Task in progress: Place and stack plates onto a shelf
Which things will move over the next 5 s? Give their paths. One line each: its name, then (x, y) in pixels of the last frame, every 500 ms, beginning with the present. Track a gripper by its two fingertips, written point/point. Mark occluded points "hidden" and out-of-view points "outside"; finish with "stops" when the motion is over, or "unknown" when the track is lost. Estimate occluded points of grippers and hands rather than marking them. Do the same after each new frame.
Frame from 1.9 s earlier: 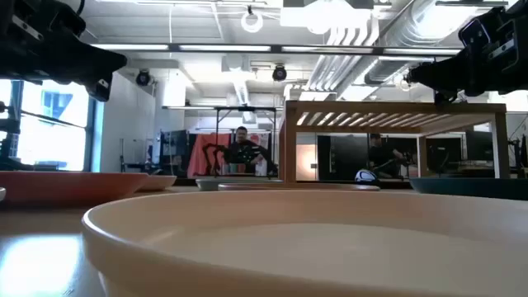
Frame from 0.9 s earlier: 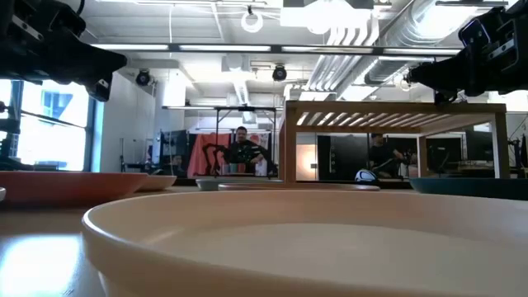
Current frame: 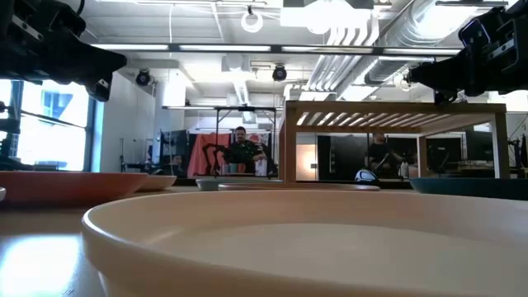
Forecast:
robot's left gripper: (125, 60)/(125, 60) (125, 60)/(125, 60) (125, 60)/(125, 60) (125, 60)/(125, 60) (125, 60)/(125, 60) (125, 59)/(125, 59) (132, 63)/(132, 63) (137, 36)/(137, 36) outside outside outside
robot's right gripper: (410, 76)/(410, 76) (410, 76)/(410, 76) (410, 76)/(410, 76) (410, 76)/(410, 76) (410, 77)/(410, 77) (410, 77)/(410, 77) (410, 77)/(410, 77) (409, 73)/(409, 73) (407, 44)/(407, 44) (425, 5)/(425, 5) outside

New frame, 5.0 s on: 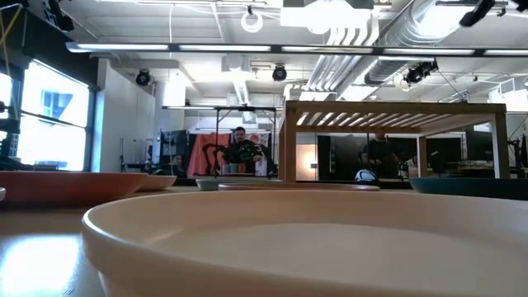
robot's left gripper: outside outside outside outside stops
robot's right gripper: outside outside outside outside (379, 59)/(379, 59) (414, 107)/(414, 107) (437, 129)/(445, 131) (460, 133)/(469, 134) (453, 133)/(462, 134) (439, 138)/(449, 139) (449, 171)/(458, 170)

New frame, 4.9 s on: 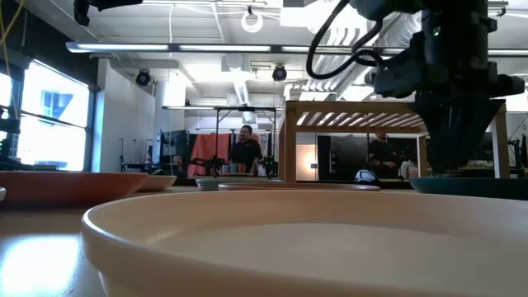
dark teal plate: (488, 188) (488, 188) (488, 188) (489, 188) (492, 185) (489, 162) (473, 112) (434, 58) (379, 47) (342, 44) (346, 50)
robot's right gripper: (448, 167)/(457, 166) (456, 188)/(465, 185) (457, 190)/(463, 187) (458, 190)/(462, 188) (476, 191)/(476, 191) (443, 142)/(443, 142) (431, 84)/(431, 84) (383, 11)/(383, 11) outside (320, 7)/(320, 7) (330, 24)/(330, 24)

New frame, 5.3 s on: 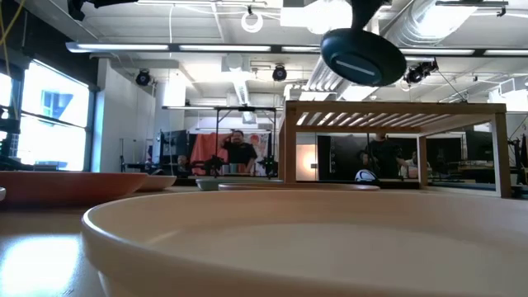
dark teal plate: (363, 58) (388, 76) (413, 94) (417, 95) (422, 97) stops
robot's left gripper: outside (136, 3)/(136, 3) (131, 7)/(131, 7) (131, 7)/(131, 7) (131, 7)/(131, 7) (131, 7)/(131, 7) (131, 7)/(131, 7) (131, 7)/(131, 7) outside outside outside
robot's right gripper: (355, 37)/(355, 37) (392, 68)/(392, 68) (410, 90)/(410, 90) (413, 94)/(413, 94) (412, 97)/(412, 97) (407, 98)/(407, 98) (401, 94)/(404, 94) (374, 54)/(379, 57) (359, 28)/(364, 33) (345, 7)/(351, 14) (345, 0)/(352, 7)

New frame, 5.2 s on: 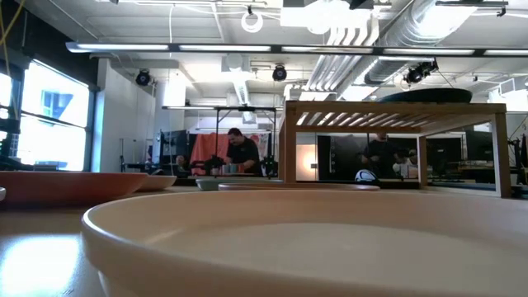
red plate: (53, 188) (53, 188) (53, 188) (53, 188) (53, 188) (53, 188) (53, 188) (53, 188) (53, 188) (55, 184) (60, 179)
robot's left gripper: outside (173, 24)/(174, 20) (166, 66)/(168, 60) (148, 104)/(152, 99) (132, 139)/(137, 135) (120, 161)/(126, 158) (127, 165)/(134, 162) (128, 166)/(134, 163) (119, 173)/(126, 172) (114, 191)/(120, 190) (112, 191)/(115, 190)
robot's right gripper: (345, 1)/(351, 8) (345, 3)/(351, 9) (345, 2)/(351, 9) (346, 3)/(352, 9) (353, 8)/(359, 13) (358, 11)/(363, 16) (360, 13)/(366, 18) (360, 13)/(366, 18) (360, 13)/(366, 18) (361, 10)/(367, 15) (363, 4)/(368, 10)

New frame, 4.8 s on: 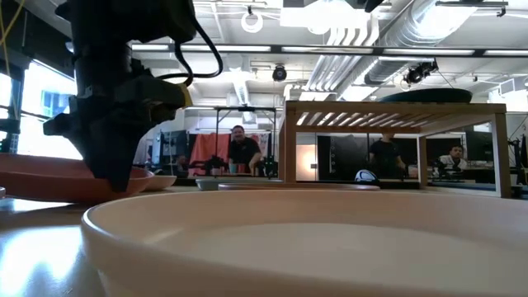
red plate: (58, 179) (63, 180) (71, 161) (102, 116) (138, 87) (173, 73) (208, 59) (229, 50) (241, 43) (249, 37) (258, 31)
robot's left gripper: (112, 191)/(119, 190) (103, 190)/(103, 190) (88, 141)/(88, 141) (96, 74)/(96, 74) (131, 44)/(131, 44) (143, 44)/(143, 44) (164, 46)/(164, 46) (184, 43)/(184, 43) (196, 38)/(196, 38) (209, 30)/(209, 30) (217, 27)/(217, 27)
robot's right gripper: (362, 5)/(368, 11) (363, 4)/(368, 10) (365, 0)/(369, 7) outside outside outside/(316, 3) outside outside outside outside outside

